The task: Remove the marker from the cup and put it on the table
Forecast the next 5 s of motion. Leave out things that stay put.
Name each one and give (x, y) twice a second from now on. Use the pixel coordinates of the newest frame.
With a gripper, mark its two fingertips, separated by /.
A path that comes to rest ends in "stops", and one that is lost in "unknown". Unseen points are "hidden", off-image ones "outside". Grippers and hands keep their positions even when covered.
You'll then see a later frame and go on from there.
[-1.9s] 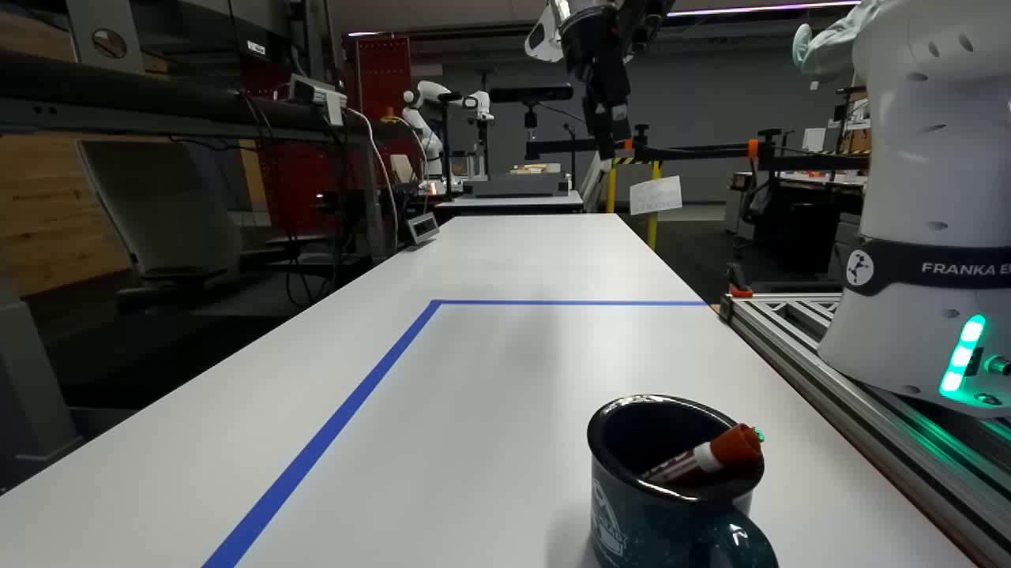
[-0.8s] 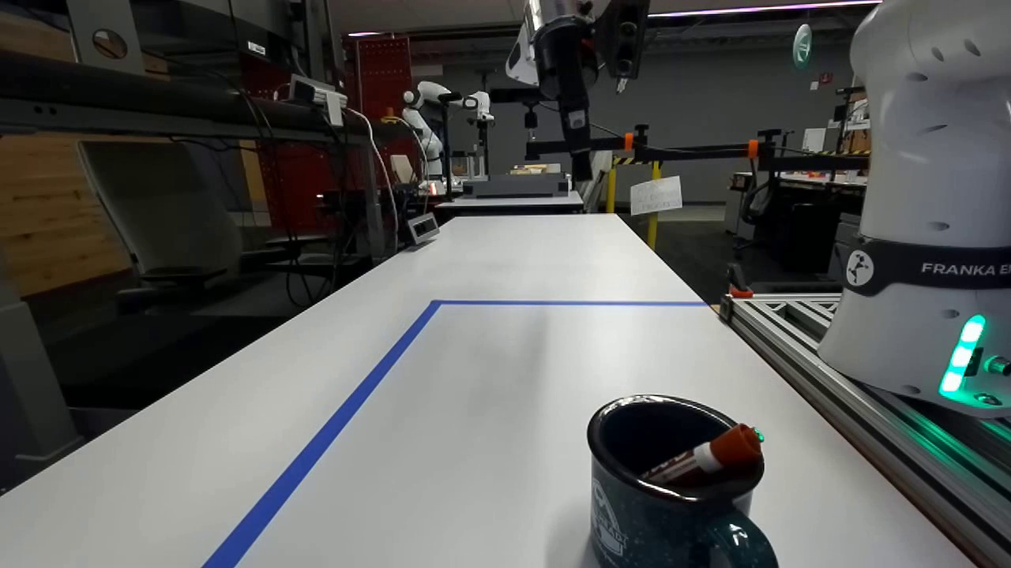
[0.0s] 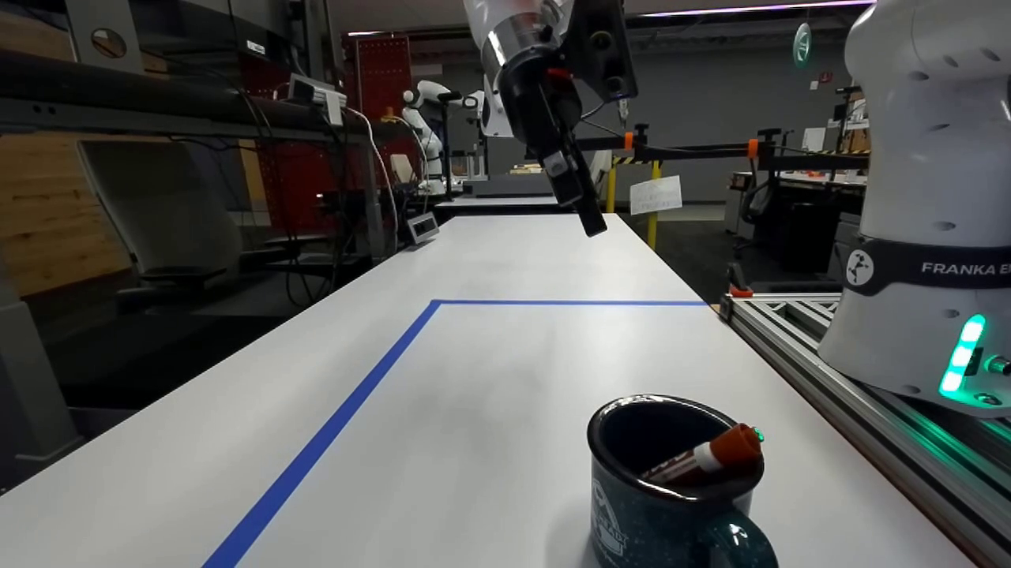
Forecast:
gripper: (598, 234)/(576, 206) (598, 234)/(576, 206) (593, 228)/(580, 199) (585, 220)/(564, 194) (589, 247)/(538, 243) (596, 260)/(515, 300) (583, 294)/(518, 356) (584, 303)/(522, 367) (610, 327)/(560, 406) (606, 367)/(582, 457) (561, 401)/(545, 485)

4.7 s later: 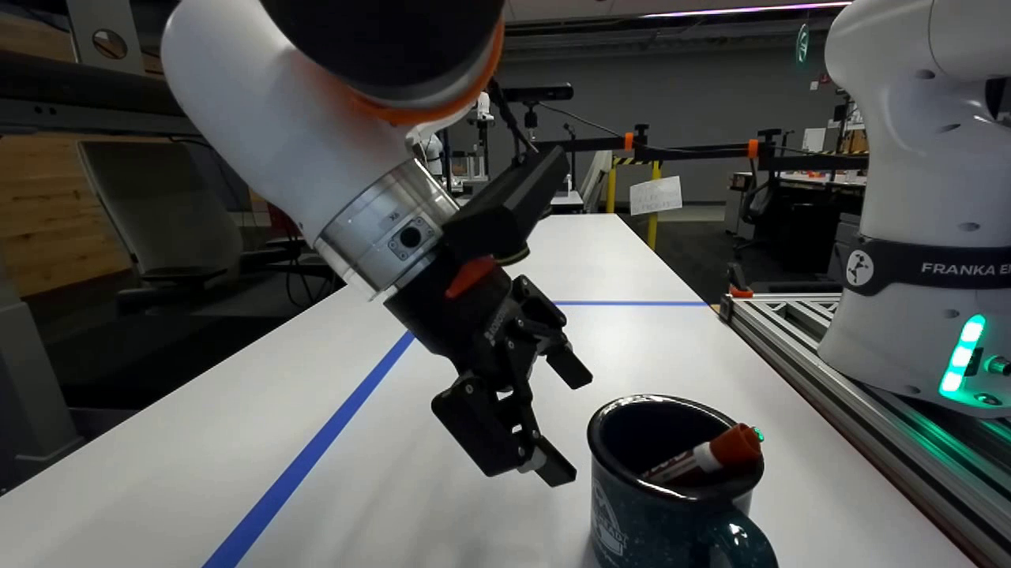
gripper: (581, 383)/(566, 470) (552, 408)/(533, 492) (558, 381)/(535, 470) (636, 342)/(628, 445) (686, 342)/(703, 443) (688, 357)/(702, 425) (676, 368)/(685, 437) (674, 398)/(674, 467) (673, 417)/(670, 485) (673, 423)/(670, 484) (674, 431)/(670, 490)

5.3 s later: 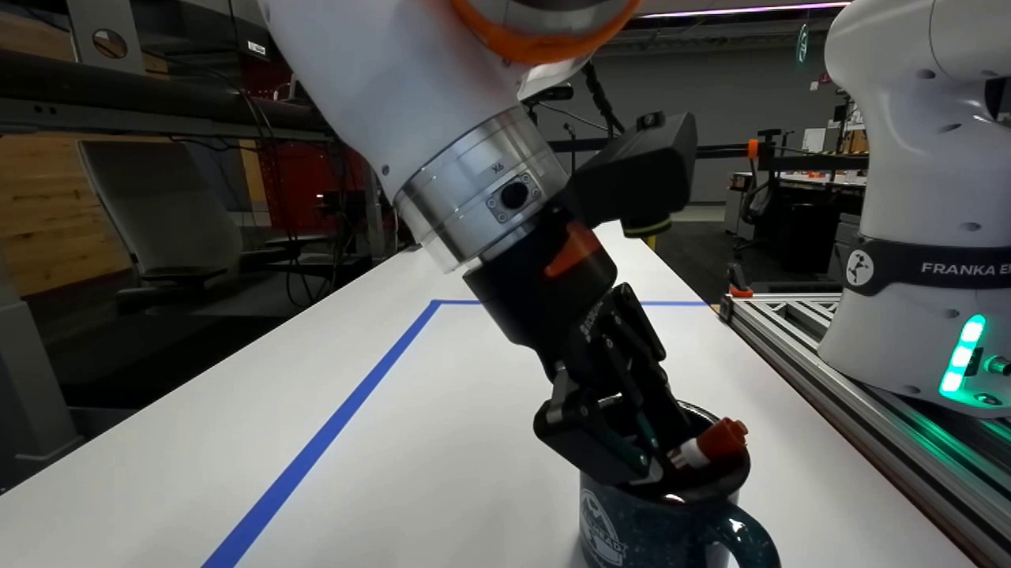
red marker: (681, 458) (681, 458) (702, 454) (726, 450) (749, 447) (754, 363) (738, 275) (701, 282) (651, 330) (617, 373) (616, 398)
dark green mug: (667, 494) (667, 495) (684, 495) (703, 495) (722, 495) (711, 484) stops
gripper: (675, 433)/(671, 492) (679, 435)/(674, 495) (693, 468)/(690, 505) (707, 476)/(706, 499) (752, 444)/(753, 465) (750, 361)/(749, 380) (736, 276)/(731, 292) (707, 282)/(697, 295) (650, 336)/(636, 346) (621, 375)/(606, 384) (641, 359)/(590, 394)

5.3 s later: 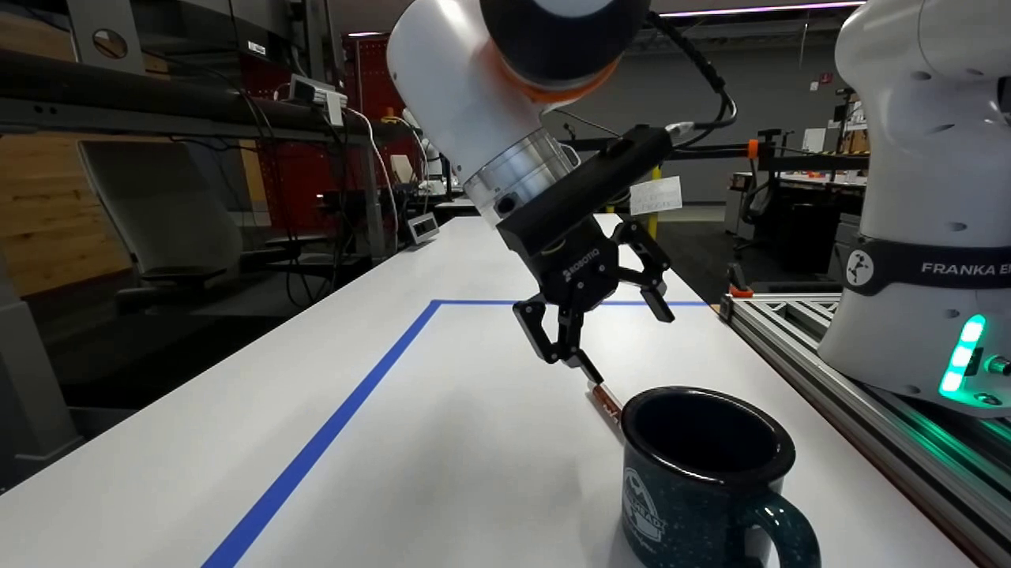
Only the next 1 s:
red marker: (614, 415) (599, 418) (584, 422)
gripper: (662, 321)/(599, 377) (671, 266)/(620, 331) (670, 247)/(621, 313)

